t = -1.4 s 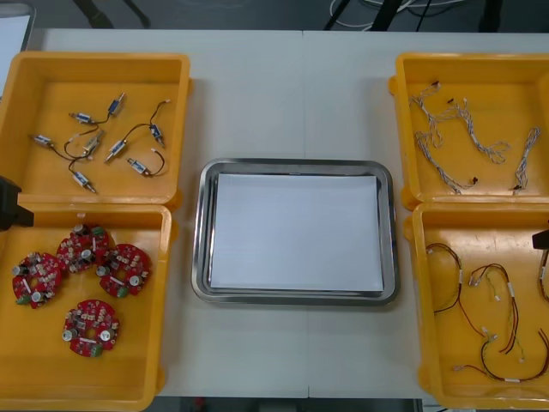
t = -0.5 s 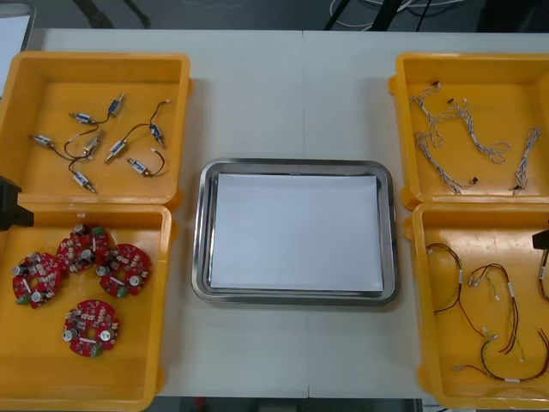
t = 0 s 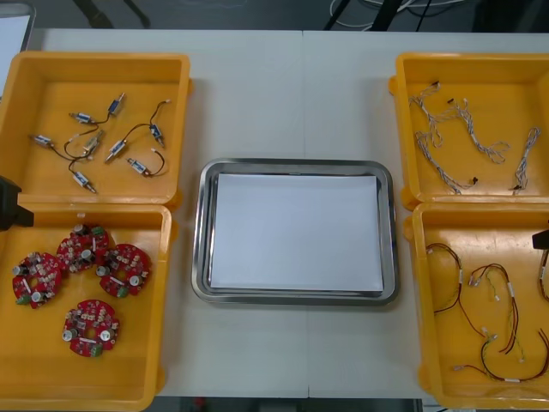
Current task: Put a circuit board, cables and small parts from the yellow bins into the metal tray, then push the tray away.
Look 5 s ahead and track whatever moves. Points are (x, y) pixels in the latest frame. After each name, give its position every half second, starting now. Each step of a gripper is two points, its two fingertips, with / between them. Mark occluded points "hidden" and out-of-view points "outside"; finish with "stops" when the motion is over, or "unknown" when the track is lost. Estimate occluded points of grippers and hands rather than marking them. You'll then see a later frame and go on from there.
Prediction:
left gripper: (33, 215)/(33, 225) (33, 215)/(33, 225) (33, 215)/(33, 225) (33, 215)/(33, 225) (36, 218)/(36, 229) (39, 221)/(39, 232) (45, 230)/(44, 241) (59, 261)/(58, 273) (74, 292)/(73, 304) (84, 318)/(82, 331) (99, 335)/(93, 347)
right gripper: (533, 236)/(534, 247) (533, 236)/(534, 247) (533, 236)/(534, 247) (533, 236)/(534, 247) (534, 236)/(534, 248) (535, 237)/(535, 248) (533, 240)/(534, 252) (522, 253)/(522, 265) (510, 267)/(511, 278) (499, 281)/(501, 293) (496, 280)/(502, 292)

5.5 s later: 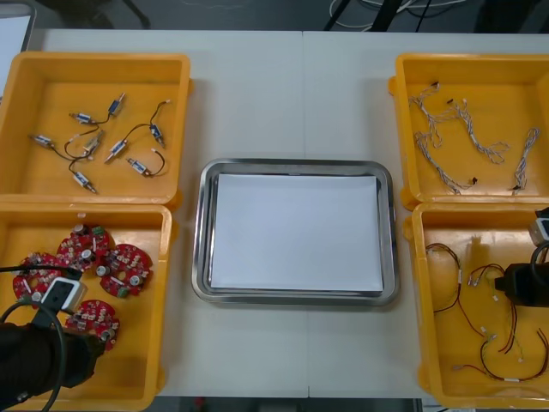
round red circuit board: (91, 328) (91, 328) (91, 328) (92, 327) (94, 325) (91, 318) (69, 290) (85, 248) (133, 240) hidden hidden
red, black and yellow cable: (502, 300) (502, 300) (510, 296) (526, 301) (534, 286) (533, 275) (494, 275) (459, 267) (439, 259) stops
left gripper: (103, 343)/(91, 354) (103, 350)/(89, 358) (106, 343)/(92, 352) (102, 342)/(93, 354) (102, 340)/(94, 352) (98, 333)/(91, 345) (80, 306)/(74, 318) (98, 263)/(92, 275) (157, 250)/(152, 262) (202, 252)/(197, 264) (241, 259)/(236, 271)
right gripper: (496, 279)/(503, 291) (496, 279)/(503, 291) (510, 274)/(513, 288) (528, 277)/(530, 292) outside outside (481, 249)/(487, 260) (447, 247)/(452, 258) (427, 240)/(431, 251) stops

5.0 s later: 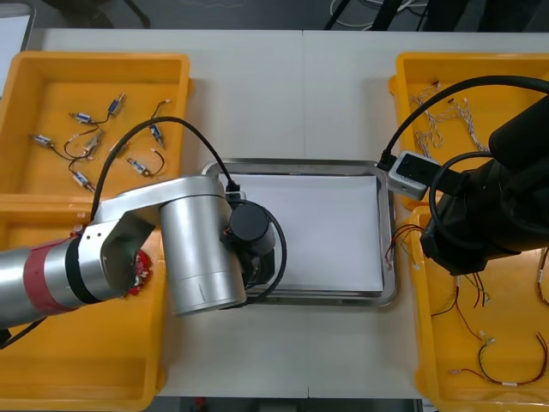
red, black and yellow cable: (437, 257) (439, 257) (434, 259) (407, 264) (381, 269) (356, 270) (343, 275) (338, 275) (336, 272) stops
left gripper: (241, 259)/(236, 271) (248, 264)/(242, 278) (247, 256)/(237, 277) (233, 233)/(219, 253) (212, 209)/(192, 227) (161, 179)/(129, 193) (113, 155)/(74, 169) (83, 154)/(47, 165) (67, 150)/(33, 163) (74, 157)/(42, 169) (87, 167)/(57, 177)
right gripper: (424, 238)/(428, 249) (425, 239)/(430, 250) (420, 240)/(425, 251) (395, 244)/(399, 255) (369, 249)/(372, 260) (341, 254)/(343, 265) (324, 260)/(325, 271) (319, 260)/(319, 270) (318, 254)/(315, 271) (333, 230)/(331, 250) (352, 203)/(352, 223)

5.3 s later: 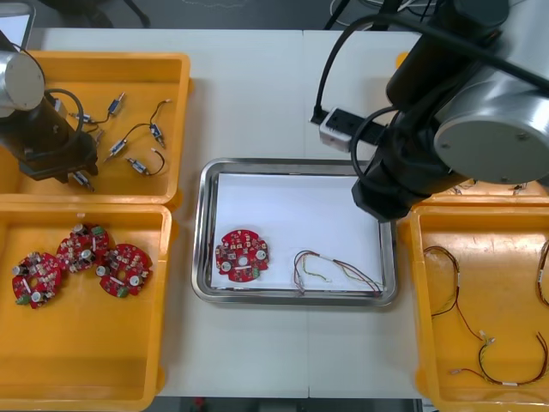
small solenoid with wire: (81, 175) (80, 174) (79, 172) (74, 165) (61, 148) (101, 140) (157, 153) (215, 178) (232, 197) stops
left gripper: (94, 173)/(65, 182) (91, 173)/(68, 179) (88, 172)/(71, 177) (81, 165)/(68, 168) (68, 149)/(54, 150) (109, 140)/(94, 143) (164, 153)/(151, 156) (221, 179)/(208, 182) (238, 199)/(225, 203) (236, 201)/(223, 204) (239, 196)/(218, 201)
right gripper: (364, 186)/(365, 207) (421, 158)/(424, 175) (479, 129)/(483, 143) (510, 108)/(515, 120) (504, 97)/(508, 109) (491, 99)/(496, 111) (480, 107)/(482, 120) (470, 117)/(469, 131) (473, 129)/(467, 146) (470, 129)/(461, 144) (470, 132)/(463, 143)

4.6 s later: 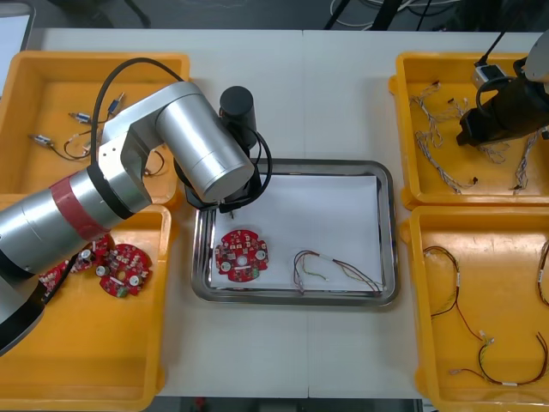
white twisted cable: (477, 134) (477, 135) (475, 132) (473, 118) (477, 101) (468, 94) (409, 143) (353, 199) (316, 216) (314, 214) (320, 210)
left gripper: (236, 201)/(222, 204) (240, 194)/(217, 201) (217, 178)/(188, 188) (171, 154)/(140, 168) (152, 140)/(122, 158) (137, 132)/(109, 154) (138, 142)/(114, 166) (137, 144)/(116, 168) (140, 148)/(122, 170) (146, 154)/(130, 174) (146, 160)/(136, 172)
right gripper: (470, 129)/(460, 143) (470, 133)/(464, 143) (469, 130)/(465, 137) (470, 115)/(467, 122) (476, 98)/(474, 105) (469, 90)/(468, 98) (411, 138)/(411, 147) (353, 194)/(353, 203) (317, 212)/(317, 221) (317, 209)/(317, 218) (324, 206)/(324, 215)

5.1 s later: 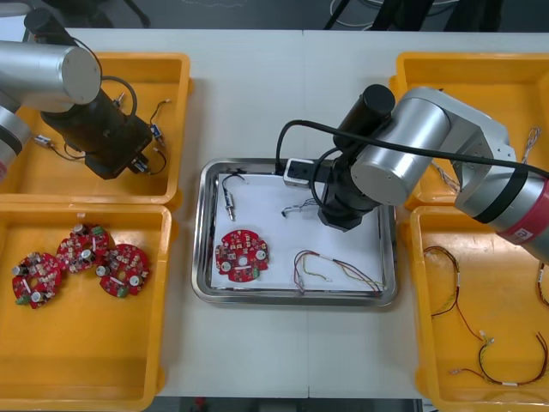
white twisted cable: (323, 209) (330, 205) (332, 207) (341, 200) (347, 189) (343, 193) (338, 198) hidden hidden (341, 193) (341, 193)
small solenoid with wire: (146, 164) (128, 160) (127, 148) (140, 142) (164, 153) (175, 158) (177, 154) (179, 152) (187, 145) (209, 132) (166, 161)
left gripper: (145, 161)/(136, 171) (128, 157)/(117, 168) (127, 142)/(113, 152) (141, 134)/(125, 143) (163, 145)/(148, 153) (175, 148)/(160, 156) (177, 145)/(163, 152) (179, 142)/(165, 150) (187, 136)/(172, 144) (210, 123)/(195, 133) (167, 152)/(151, 162)
right gripper: (326, 205)/(326, 215) (334, 203)/(334, 212) (335, 205)/(335, 215) (340, 198)/(340, 208) (343, 188)/(343, 197) (340, 191)/(340, 200) (338, 193)/(338, 203) (345, 186)/(345, 196) (349, 186)/(349, 196) (350, 181)/(347, 203) (354, 182)/(352, 204)

